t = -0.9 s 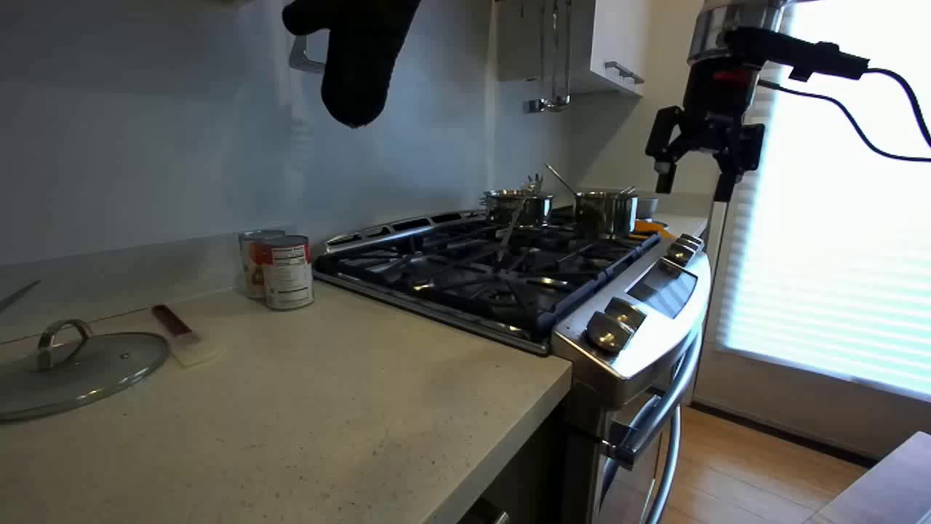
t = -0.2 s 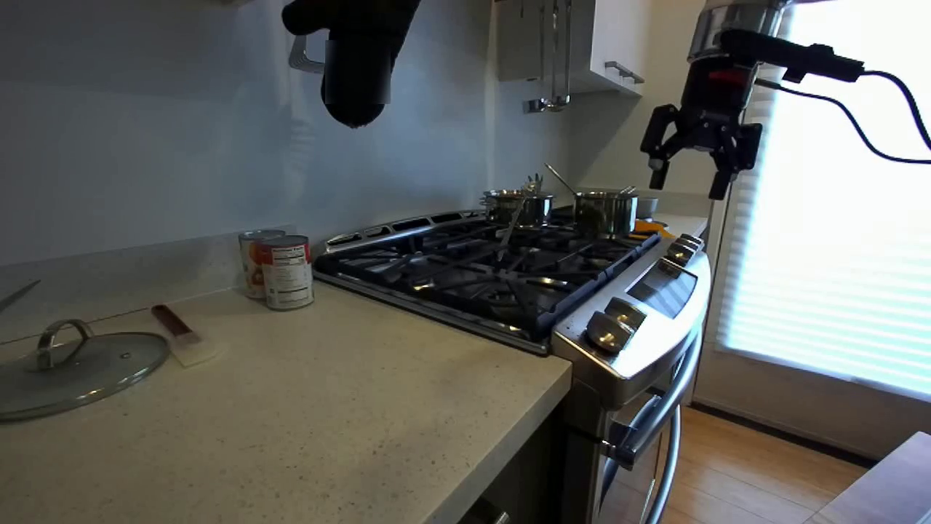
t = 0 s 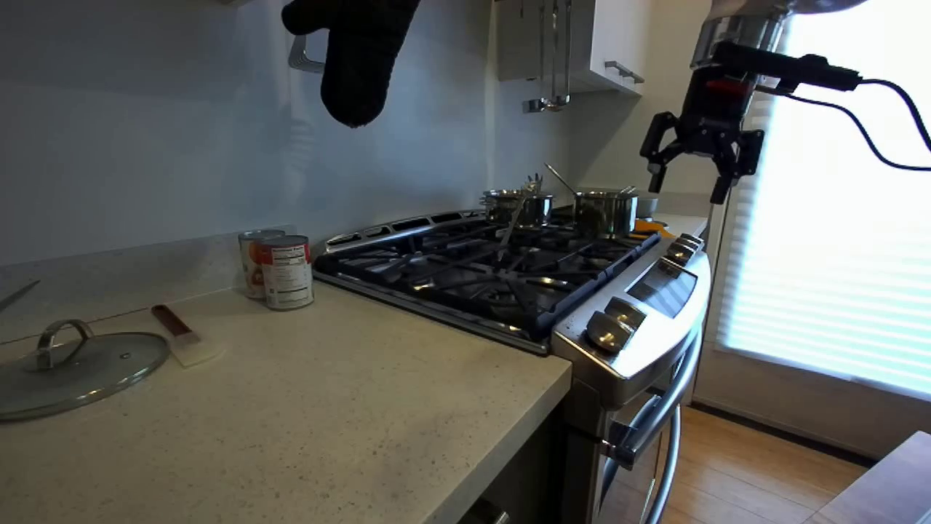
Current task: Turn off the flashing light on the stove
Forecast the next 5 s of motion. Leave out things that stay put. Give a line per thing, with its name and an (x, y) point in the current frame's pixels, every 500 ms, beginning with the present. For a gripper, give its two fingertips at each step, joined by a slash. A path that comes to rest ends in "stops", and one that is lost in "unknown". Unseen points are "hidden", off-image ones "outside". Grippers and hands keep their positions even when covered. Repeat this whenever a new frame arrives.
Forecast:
gripper: (714, 205)/(657, 196) (716, 235)/(666, 225) (689, 250)/(676, 247) (678, 270)/(678, 270) (689, 291)/(688, 291) (688, 292)/(688, 292) (687, 302)/(687, 302) (679, 300)/(679, 300) stops

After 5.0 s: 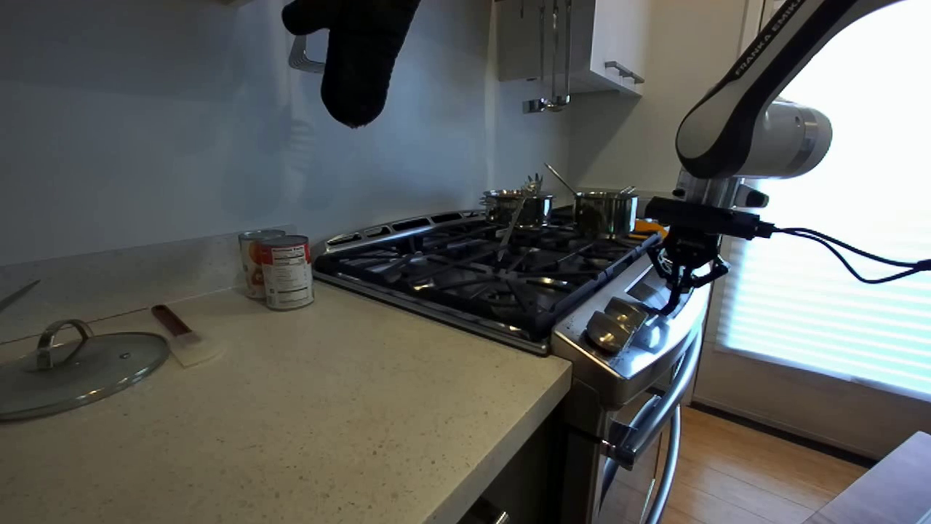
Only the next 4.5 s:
gripper: (674, 305)/(673, 305) (674, 305)/(673, 305) (673, 305)/(673, 304) (673, 304)/(672, 304) (673, 304)/(672, 304) (672, 304)/(672, 304) (672, 304)/(672, 304) (671, 303)/(670, 303) (676, 275)/(674, 275) (711, 225)/(676, 224)

